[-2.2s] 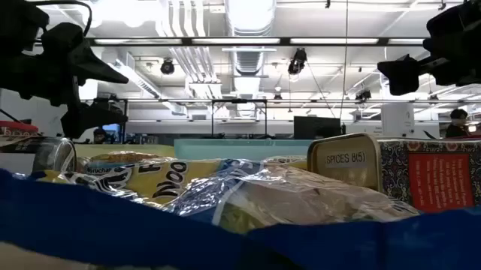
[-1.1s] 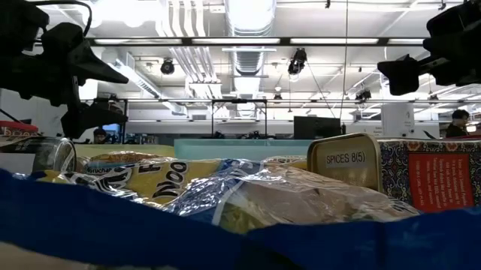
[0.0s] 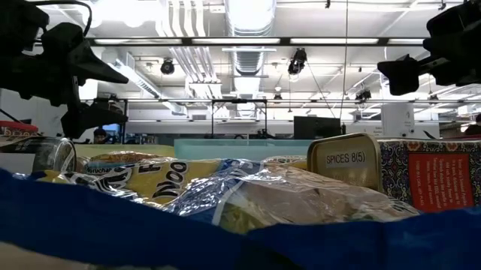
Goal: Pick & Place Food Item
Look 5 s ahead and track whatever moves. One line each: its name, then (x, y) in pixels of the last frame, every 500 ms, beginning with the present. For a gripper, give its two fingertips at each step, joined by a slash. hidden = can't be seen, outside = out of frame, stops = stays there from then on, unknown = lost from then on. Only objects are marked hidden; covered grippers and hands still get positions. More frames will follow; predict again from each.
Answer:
robot's left gripper: (127, 119)/(127, 83) (127, 119)/(127, 83) (127, 119)/(127, 83) (127, 119)/(127, 83) (127, 119)/(127, 82) (127, 118)/(133, 87) (134, 87)/(124, 49) (149, 73)/(133, 35) (150, 110)/(131, 85) (146, 113)/(120, 77) (162, 110)/(134, 84)
robot's right gripper: (423, 45)/(379, 67) (423, 45)/(379, 67) (423, 45)/(379, 67) (423, 45)/(379, 67) (423, 45)/(379, 67) (423, 47)/(378, 63) outside/(380, 34) outside/(400, 3) outside/(371, 40) (381, 31)/(362, 64) (382, 30)/(366, 60)

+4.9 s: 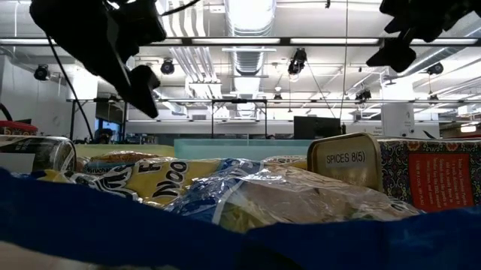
flat pink snack packet: hidden hidden hidden hidden hidden hidden hidden hidden (154, 116) (177, 81) (222, 95)
robot's left gripper: (157, 115)/(128, 89) (164, 107)/(139, 84) (177, 137)/(153, 134) (182, 169)/(148, 178) (177, 189)/(143, 201) (165, 196)/(156, 198) (156, 198)/(154, 198) (148, 176)/(147, 176) (160, 108)/(160, 108) (174, 77)/(174, 77) (222, 97)/(222, 97)
robot's right gripper: (386, 31)/(368, 63) (376, 39)/(364, 66) (375, 47)/(363, 72) (376, 45)/(364, 70) (376, 45)/(364, 70) (376, 44)/(364, 69) (376, 44)/(364, 69) (376, 43)/(363, 69) (375, 43)/(363, 68) (375, 43)/(362, 67) (372, 39)/(359, 64)

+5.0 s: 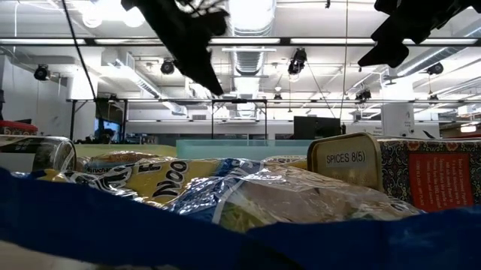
flat pink snack packet: (222, 95) (239, 128) (242, 150) hidden hidden hidden hidden hidden hidden hidden hidden
robot's left gripper: (222, 97)/(222, 97) (240, 127)/(240, 127) (236, 155)/(236, 155) (232, 173)/(232, 173) (230, 170)/(232, 172) (243, 126)/(250, 123) (217, 85)/(221, 78) (193, 83)/(196, 76) (191, 88)/(194, 82) stops
robot's right gripper: (372, 39)/(359, 64) (372, 39)/(359, 64) (372, 40)/(359, 65) (372, 40)/(359, 65) (372, 42)/(362, 69) (368, 90)/(365, 106) (372, 82)/(376, 95) (387, 85)/(394, 96) (408, 128)/(412, 127) (402, 137)/(404, 135) (421, 164)/(414, 154)

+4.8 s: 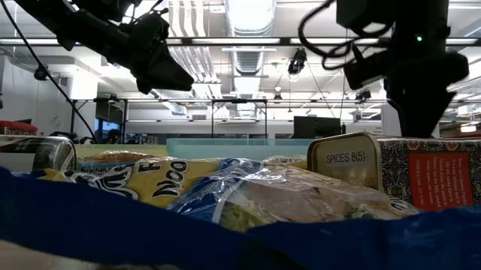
robot's right gripper: (416, 156)/(411, 149) (412, 161)/(405, 153) (410, 160)/(403, 153) (405, 156)/(402, 153) (403, 143)/(401, 142) (404, 139)/(403, 139) (405, 133)/(404, 134) (393, 134)/(394, 133) (399, 151)/(412, 146) (398, 152)/(414, 148) (408, 162)/(421, 159)

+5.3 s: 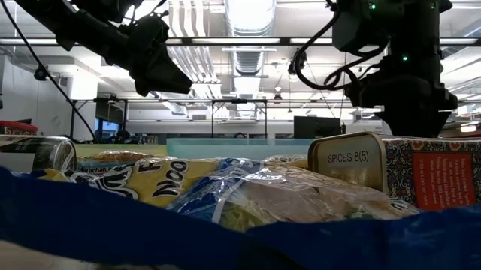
robot's right gripper: (409, 165)/(420, 162) (416, 165)/(424, 163) (414, 164)/(422, 163) (395, 125)/(403, 128) (387, 91)/(397, 94) (414, 113)/(427, 115) (415, 148)/(428, 149) (408, 159)/(420, 160) (412, 164)/(432, 164) (409, 166)/(430, 165) (404, 162)/(426, 161)

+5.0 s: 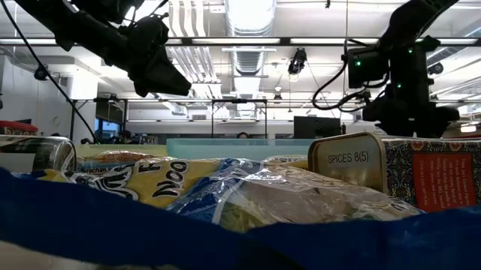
robot's right gripper: (404, 162)/(426, 161) (394, 133)/(406, 134) (397, 104)/(398, 105) (393, 96)/(393, 97) (419, 111)/(418, 113) (455, 129)/(433, 141) (471, 136)/(428, 153) (464, 142)/(438, 152) (453, 146)/(447, 148) (459, 147)/(439, 152) (455, 148)/(442, 151)

